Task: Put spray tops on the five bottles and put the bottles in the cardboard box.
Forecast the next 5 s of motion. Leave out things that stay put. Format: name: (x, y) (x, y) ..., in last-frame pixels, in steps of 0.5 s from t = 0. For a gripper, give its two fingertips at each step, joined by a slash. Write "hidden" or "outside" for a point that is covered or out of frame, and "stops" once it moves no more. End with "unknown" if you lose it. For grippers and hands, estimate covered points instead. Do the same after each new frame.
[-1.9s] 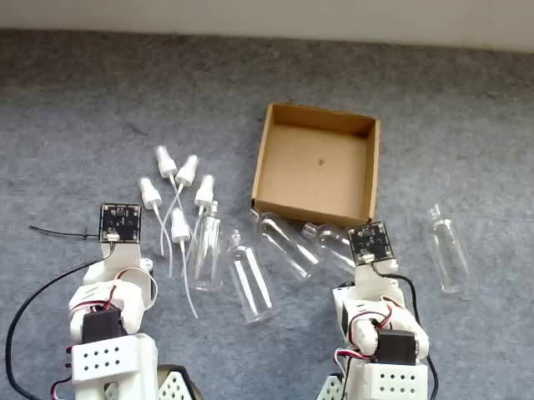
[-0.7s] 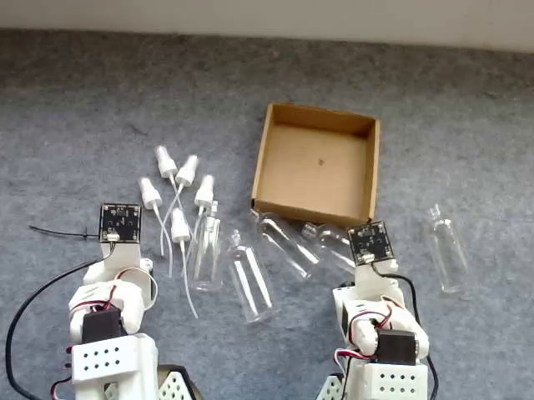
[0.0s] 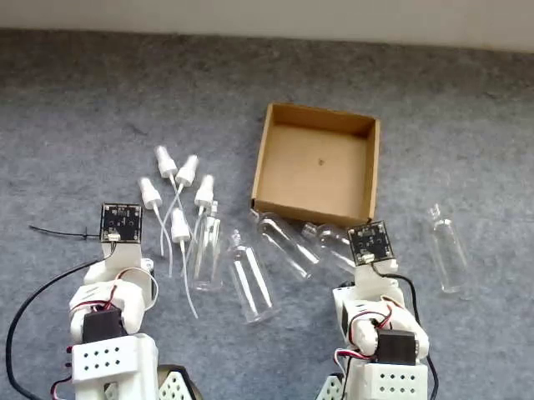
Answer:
left gripper: (119, 262)/(128, 262) (120, 262)/(128, 263) (120, 262)/(129, 264) (121, 262)/(129, 265) (121, 262)/(129, 265) (121, 262)/(129, 265) (121, 262)/(129, 265) (121, 262)/(129, 265) (117, 260)/(126, 262) (108, 252)/(117, 255) (98, 245)/(109, 247)
right gripper: (359, 273)/(367, 272) (370, 274)/(379, 272) (381, 274)/(390, 273) (392, 275)/(402, 273) (432, 238)/(455, 233) (436, 245)/(474, 234) (434, 246)/(470, 236) (433, 246)/(466, 237) (431, 240)/(463, 232) (429, 223)/(461, 215) (428, 206)/(460, 198)

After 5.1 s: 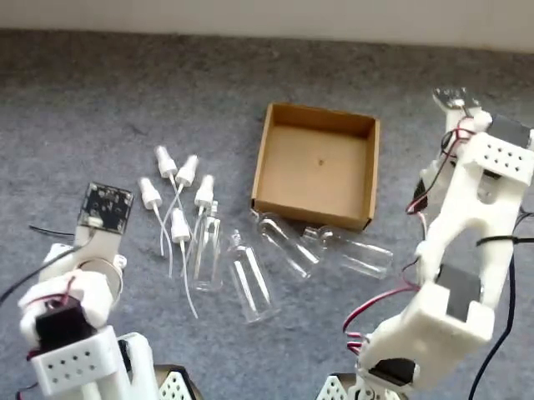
clear plastic bottle: hidden hidden (368, 234) (366, 238) (365, 238) (340, 226) (308, 211) (280, 201) (272, 214) (267, 224) (275, 222)
white spray top: (156, 211) (156, 211) (156, 211) (156, 211) (153, 215) (168, 180) (187, 134) (212, 98) (256, 94) (291, 99) (288, 134)
left gripper: (96, 243)/(107, 246) (113, 217)/(135, 219) (129, 192)/(163, 192) (138, 194)/(159, 192) (141, 198)/(159, 195) (157, 162)/(181, 162) (176, 117)/(208, 120) (200, 79)/(239, 85) (246, 73)/(285, 81) (282, 75)/(321, 86) (276, 114)/(315, 123)
right gripper: (427, 202)/(460, 194) (389, 217)/(422, 208) (351, 233)/(385, 223) (349, 236)/(382, 226) (348, 237)/(381, 227) (322, 224)/(356, 212) (289, 209)/(325, 193) (261, 199)/(297, 179) (249, 213)/(286, 188) (242, 223)/(279, 195) (251, 221)/(290, 193)

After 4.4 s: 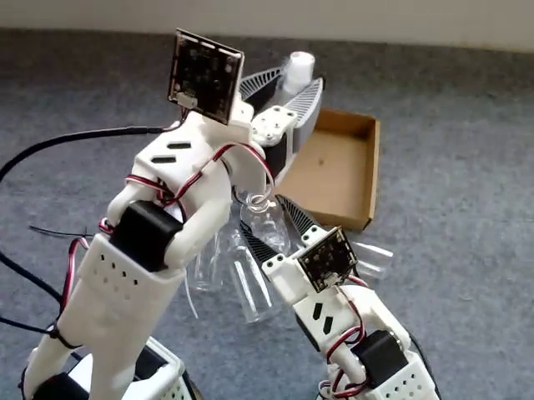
clear plastic bottle: (265, 225) (273, 222) (281, 220) (285, 218) (285, 218) (285, 217) (287, 202) (290, 164) (293, 127) (292, 107) (292, 105)
white spray top: (291, 92) (288, 127) (285, 162) (284, 183) (284, 184) (283, 185) (285, 170) (290, 134) (296, 98) (295, 80) (296, 79)
left gripper: (283, 68)/(322, 78) (277, 106)/(316, 116) (271, 144)/(311, 153) (271, 155)/(310, 170) (274, 140)/(307, 157) (271, 145)/(294, 149) (250, 151)/(272, 154) (198, 170)/(223, 171) (146, 188)/(175, 188) (125, 196)/(155, 195) (125, 196)/(155, 195)
right gripper: (240, 223)/(277, 196) (250, 222)/(288, 194) (259, 220)/(298, 191) (264, 219)/(304, 190) (263, 215)/(302, 189) (260, 209)/(300, 189) (262, 193)/(301, 175) (269, 154)/(306, 141) (275, 115)/(310, 107) (276, 95)/(310, 88) (276, 92)/(311, 85)

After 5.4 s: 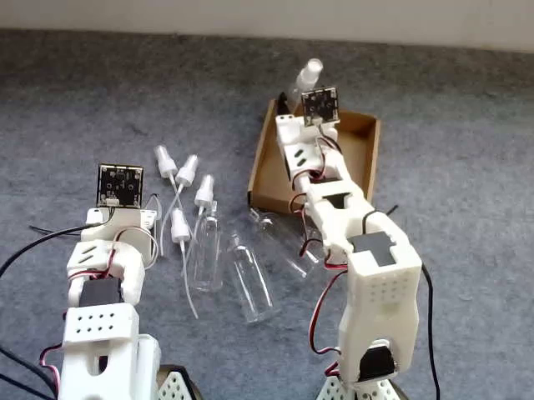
right gripper: (282, 94)/(324, 88) (282, 93)/(327, 88) (284, 83)/(328, 78) (289, 39)/(336, 35) (316, 83)/(361, 78) (348, 151)/(390, 145) (345, 248)/(381, 240) (339, 260)/(373, 254) (351, 273)/(368, 269) (357, 273)/(367, 271) (357, 273)/(367, 271)

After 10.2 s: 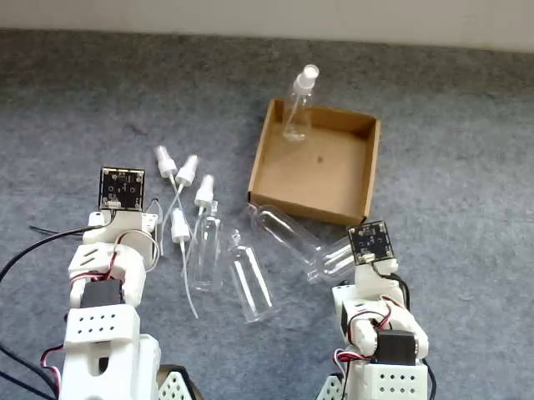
clear plastic bottle: (350, 256) (350, 256) (350, 256) (350, 256) (350, 256) (350, 256) (349, 256) (362, 271) (385, 286) hidden hidden
right gripper: (357, 273)/(367, 271) (357, 273)/(367, 271) (360, 277)/(373, 273) (370, 293)/(412, 269) (360, 296)/(388, 249) (359, 287)/(367, 235) (350, 277)/(349, 236) (351, 282)/(365, 250) (363, 288)/(390, 267) (429, 281)/(462, 278) (443, 279)/(477, 278)

